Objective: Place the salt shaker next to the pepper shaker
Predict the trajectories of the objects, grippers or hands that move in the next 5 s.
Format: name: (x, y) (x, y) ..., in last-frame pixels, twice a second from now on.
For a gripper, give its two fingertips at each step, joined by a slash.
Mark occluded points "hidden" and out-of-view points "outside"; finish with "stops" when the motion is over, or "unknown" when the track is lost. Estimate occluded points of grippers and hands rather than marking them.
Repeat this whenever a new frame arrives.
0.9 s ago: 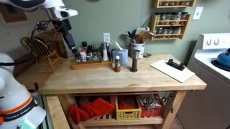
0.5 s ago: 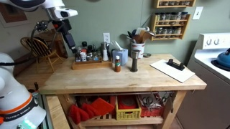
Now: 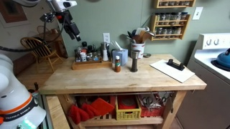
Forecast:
gripper: (80, 41)/(74, 39) (89, 33)/(82, 33) (101, 34)/(94, 35) (105, 38)/(98, 39) (106, 41)/(99, 41) (106, 43)/(99, 43) (106, 45)/(99, 44) (106, 46)/(99, 46) (107, 47)/(100, 46) (107, 47)/(102, 47) (107, 47)/(102, 47)

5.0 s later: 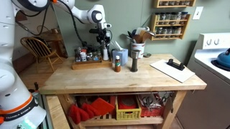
white salt shaker with metal top: (105, 52) (105, 46) (103, 36) (109, 30) (118, 35) (126, 46) (128, 55) (129, 62) (130, 64) (130, 66) (130, 67)
gripper: (107, 47)/(102, 47) (106, 42)/(101, 41) (103, 29)/(98, 29) (110, 20)/(104, 20) (121, 26)/(116, 25) (127, 39)/(123, 37) (128, 51)/(125, 49) (130, 58)/(127, 55) (130, 61)/(128, 58) (130, 63)/(127, 60) (131, 61)/(127, 56)

